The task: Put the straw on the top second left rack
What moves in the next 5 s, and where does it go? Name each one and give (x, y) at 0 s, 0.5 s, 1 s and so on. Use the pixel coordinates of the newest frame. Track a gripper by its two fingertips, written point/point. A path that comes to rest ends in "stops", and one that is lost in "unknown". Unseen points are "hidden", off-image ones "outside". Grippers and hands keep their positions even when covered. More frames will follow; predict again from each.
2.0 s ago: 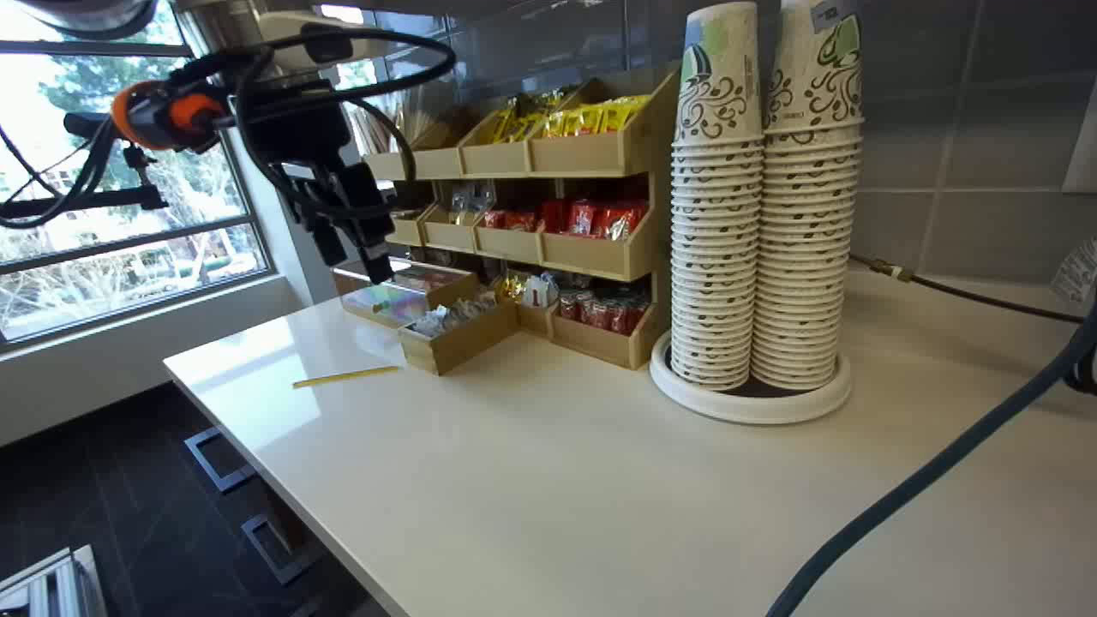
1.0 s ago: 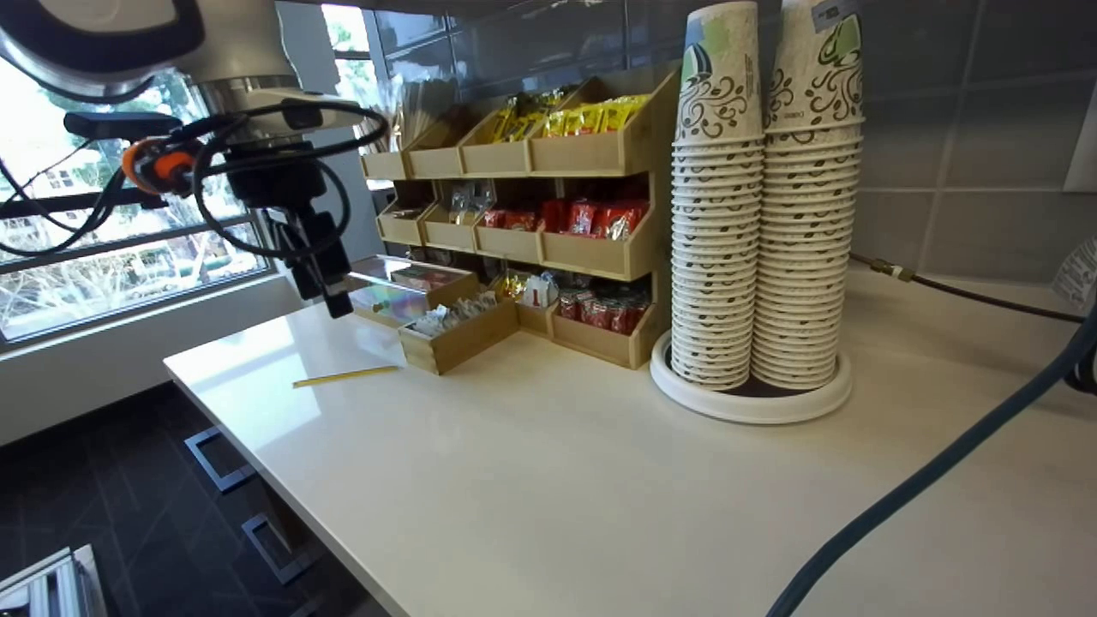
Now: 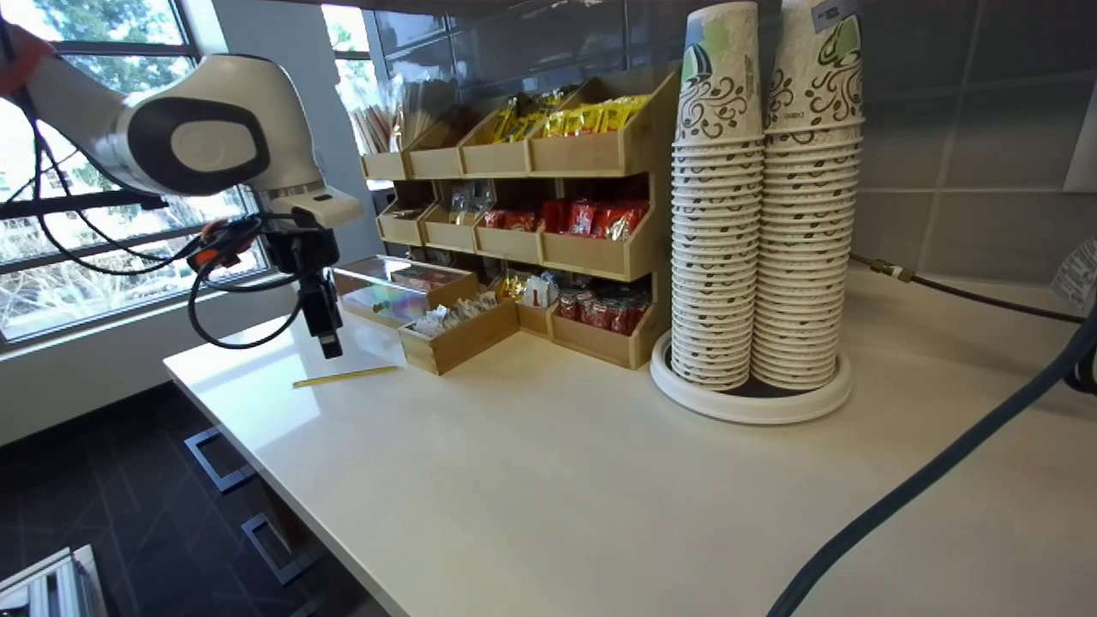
yellow straw: (345, 375) (345, 375) (345, 375) (345, 375) (345, 375) (338, 371) (332, 366) (323, 340) (310, 272) (306, 252) (317, 206)
gripper: (335, 356)/(336, 329) (349, 359)/(351, 335) (364, 364)/(366, 341) (373, 371)/(376, 350) (387, 370)/(388, 360) (393, 369)/(393, 365) (391, 365)/(391, 365) (373, 341)/(373, 340) (360, 257)/(360, 256) (356, 227)/(356, 226) (361, 185)/(361, 184)

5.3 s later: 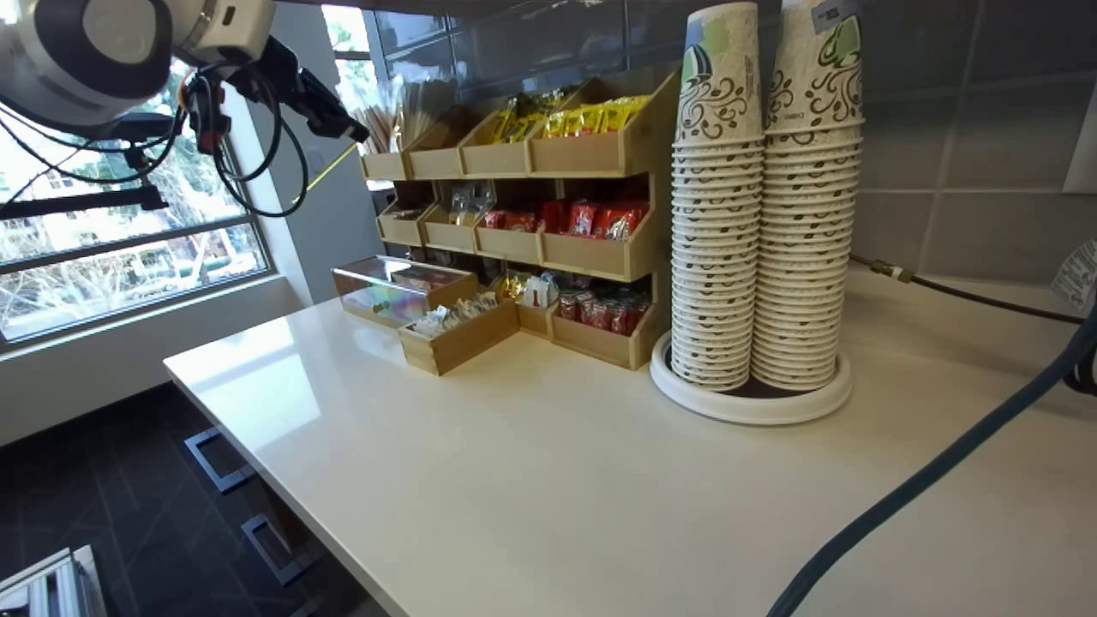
yellow straw: (327, 170) (343, 128) (351, 113) (371, 101) (390, 89) (409, 85) (426, 95) (437, 103) (443, 111) (444, 116) (442, 123)
gripper: (366, 137)/(365, 135) (378, 79)/(378, 77) (382, 77)/(381, 75) (403, 44)/(402, 43) (417, 44)/(415, 42) (433, 39)/(432, 38) (446, 54)/(445, 52) (461, 58)/(460, 57) (465, 68)/(464, 67) (468, 75)/(467, 74) (466, 80)/(465, 79)

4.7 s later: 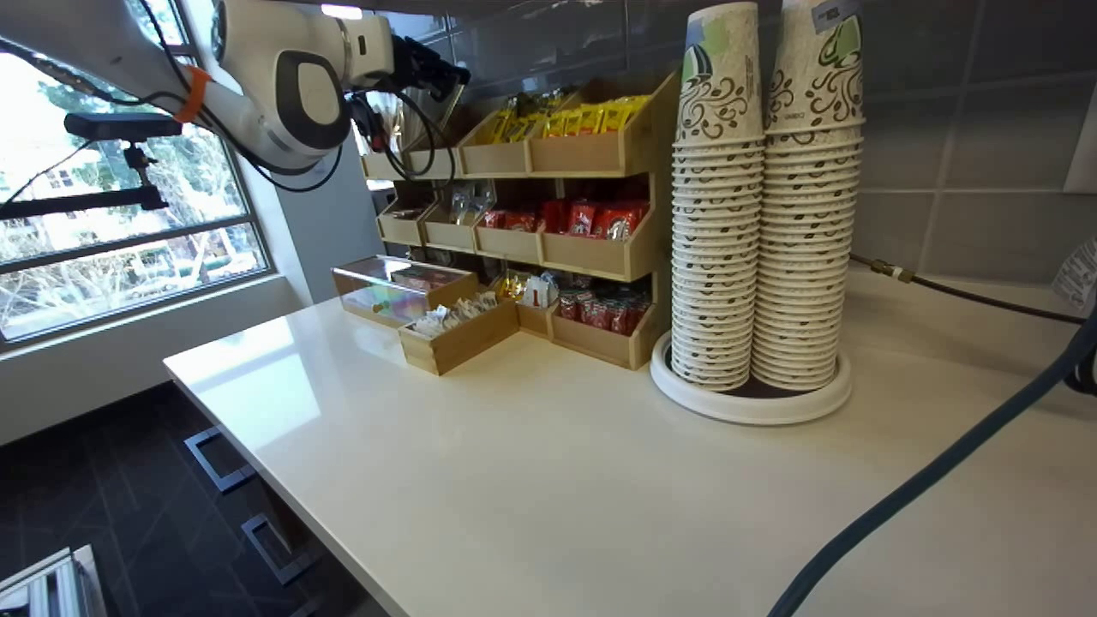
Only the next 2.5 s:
gripper: (467, 77)/(466, 76) (469, 85)/(462, 76) (473, 98)/(454, 72) (478, 106)/(455, 82) (469, 115)/(440, 100) (465, 132)/(432, 119)

